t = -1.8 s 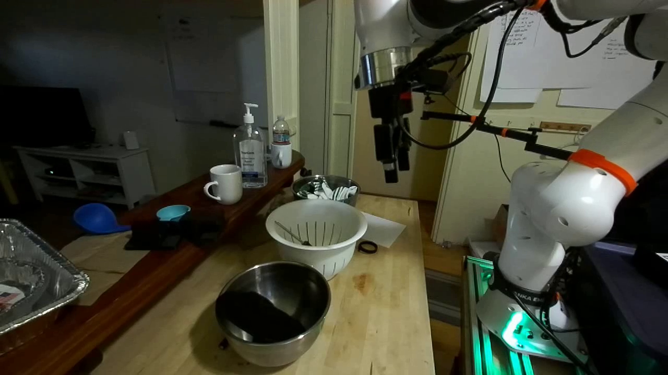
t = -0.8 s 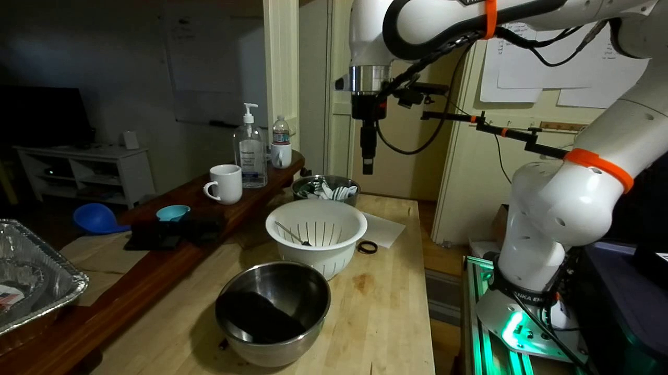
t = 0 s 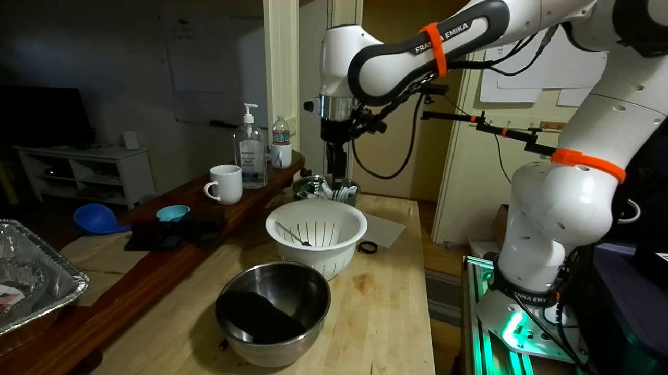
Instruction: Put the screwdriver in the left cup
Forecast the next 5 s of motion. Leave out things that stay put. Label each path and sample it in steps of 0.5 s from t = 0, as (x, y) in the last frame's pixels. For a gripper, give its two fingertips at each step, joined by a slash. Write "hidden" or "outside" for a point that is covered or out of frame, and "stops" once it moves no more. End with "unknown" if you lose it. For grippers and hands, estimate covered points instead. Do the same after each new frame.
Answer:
black and yellow screwdriver: (305, 243) (305, 243) (305, 243) (305, 243) (305, 243) (305, 243) (305, 243) (305, 243) (305, 243) (307, 239) (315, 221)
gripper: (331, 174)/(337, 189) (329, 190)/(333, 205) (323, 207)/(325, 224) (310, 228)/(309, 245) (312, 229)/(309, 247) (326, 223)/(323, 240) (312, 225)/(311, 243) (313, 233)/(312, 251) (307, 237)/(305, 252) (302, 244)/(302, 249) (310, 235)/(309, 240)

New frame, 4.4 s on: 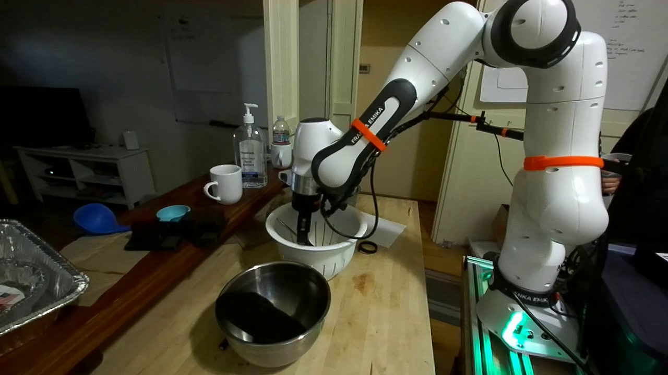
black and yellow screwdriver: (306, 243) (314, 224) (321, 206) (316, 177) (308, 155) (299, 129) (269, 103) (251, 98) (233, 111) (210, 123) (204, 136)
gripper: (302, 243)/(302, 250) (306, 240)/(305, 245) (322, 208)/(321, 212) (308, 173)/(305, 177) (304, 152)/(301, 156) (297, 129)/(293, 133) (259, 92)/(255, 96) (250, 89)/(246, 93) (225, 106)/(219, 110) (205, 117)/(199, 121) (197, 131)/(191, 135)

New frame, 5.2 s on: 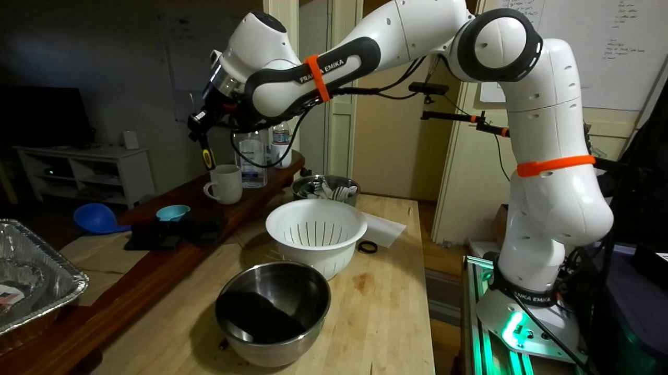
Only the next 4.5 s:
black and yellow screwdriver: (204, 142) (208, 146) (212, 150) (215, 154) (214, 158) (213, 161) (211, 164) (209, 167) stops
gripper: (199, 135)/(193, 138) (212, 139)/(206, 143) (209, 144)/(204, 148) (211, 147)/(206, 152) (214, 148)/(208, 152) (206, 152)/(201, 157) (207, 159)/(202, 164) (208, 165)/(202, 170) (208, 164)/(203, 169) (215, 161)/(202, 172)

